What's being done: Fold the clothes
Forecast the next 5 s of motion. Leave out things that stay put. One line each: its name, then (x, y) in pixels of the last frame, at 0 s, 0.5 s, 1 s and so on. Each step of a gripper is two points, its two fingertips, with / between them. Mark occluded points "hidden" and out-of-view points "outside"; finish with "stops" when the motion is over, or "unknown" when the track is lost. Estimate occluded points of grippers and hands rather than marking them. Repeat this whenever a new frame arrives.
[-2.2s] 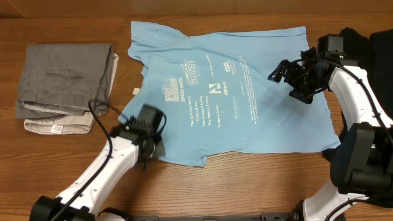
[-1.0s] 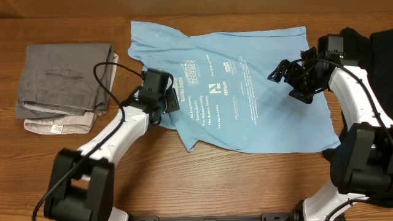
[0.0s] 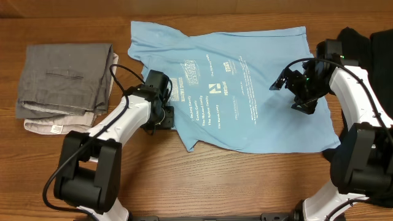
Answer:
light blue printed t-shirt: (232, 91) (232, 91) (232, 91) (232, 91) (229, 93) (223, 96) (220, 98) stops
robot's left gripper: (160, 125)/(168, 125) (156, 126)/(166, 126) (156, 122)/(166, 123) (158, 127)/(162, 127) (157, 129)/(157, 129) (141, 140)/(142, 140) (142, 134)/(144, 134) (142, 133)/(145, 132) (142, 134)/(145, 134) stops
robot's right gripper: (271, 89)/(292, 106) (271, 90)/(293, 108) (271, 91)/(293, 108) (274, 93)/(296, 110) (312, 110)/(332, 131) (320, 117)/(343, 140) (315, 130)/(338, 153) (308, 130)/(326, 148) (308, 125)/(327, 144) (309, 134)/(328, 151) (314, 137)/(323, 145)

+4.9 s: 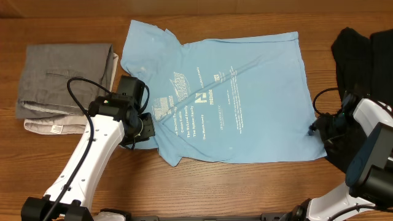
robot's left gripper: (141, 136)/(144, 135) (138, 139)/(142, 138) (134, 157)/(143, 153) (127, 147)/(136, 145) (136, 143)/(141, 143) (142, 139)/(144, 139) (132, 138)/(138, 137) (133, 141)/(139, 140) (136, 146)/(139, 146) (145, 135)/(145, 135) (147, 129)/(150, 128)
robot's right gripper: (311, 135)/(325, 148) (317, 139)/(320, 141) stops

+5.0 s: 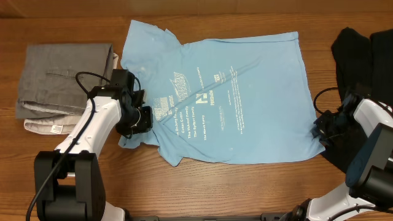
robot's left gripper: (147, 129)/(149, 129) (135, 119)/(142, 118) (137, 124)/(146, 124) (140, 135)/(146, 135) (142, 139)/(143, 139) (142, 140)/(143, 140) (136, 140)/(136, 140) (127, 157)/(127, 156) (113, 164)/(113, 164) (116, 149)/(116, 149) (127, 107)/(127, 107)
robot's right gripper: (314, 135)/(319, 139) (314, 135)/(319, 139) (314, 135)/(319, 139) (314, 135)/(319, 139) (313, 134)/(319, 139) (315, 141)/(315, 141) (324, 134)/(324, 134) (328, 138)/(328, 138) (334, 140)/(334, 140) (343, 129)/(343, 129) (328, 119)/(328, 119)

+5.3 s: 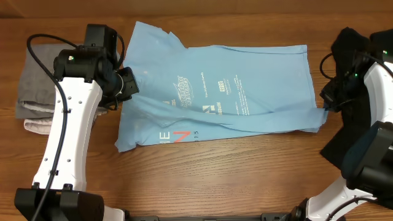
robot's left gripper: (127, 95)/(128, 95) (119, 89)/(119, 89) (123, 78)/(123, 78) (123, 68)/(130, 66) (137, 89)/(137, 89) (148, 113)/(149, 113) (145, 120)/(145, 120) (141, 129)/(141, 129) (129, 131)/(129, 131) (125, 107)/(127, 106) (130, 104)/(130, 104)
robot's right gripper: (324, 109)/(324, 109) (323, 107)/(323, 107) (321, 92)/(322, 92) (298, 70)/(316, 83) (332, 92)/(332, 93) (315, 120)/(315, 120) (311, 121)/(311, 121) (311, 122)/(311, 122) (318, 117)/(318, 118) (329, 104)/(329, 104) (314, 114)/(314, 114)

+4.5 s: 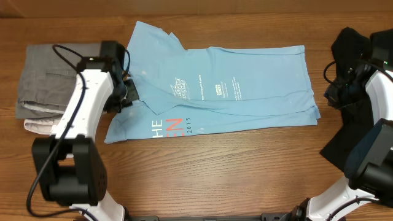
robot's left gripper: (125, 107)/(127, 106) (130, 104)/(130, 104) (130, 106)/(130, 106) (128, 101)/(132, 100) (115, 95)/(142, 84) stops
robot's right gripper: (329, 104)/(329, 104) (314, 114)/(314, 114) (316, 125)/(316, 125) (292, 85)/(295, 87) (229, 97)/(235, 94) (199, 105)/(199, 105) (191, 120)/(191, 120) (193, 113)/(193, 113) (195, 103)/(195, 103) (190, 91)/(196, 88) (218, 94)/(226, 92)

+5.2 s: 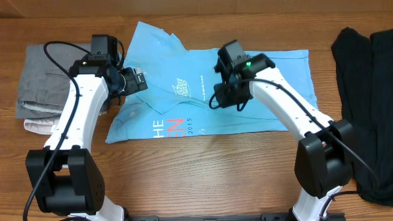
robot's right gripper: (220, 102)/(228, 100) (216, 112)/(222, 107) (217, 114)/(222, 108) (216, 115)/(222, 110) (220, 112)/(220, 112) (220, 109)/(220, 109) (220, 109)/(222, 107) (219, 100)/(220, 100) (216, 88)/(216, 88) (212, 95)/(219, 88) (237, 77)/(257, 72)

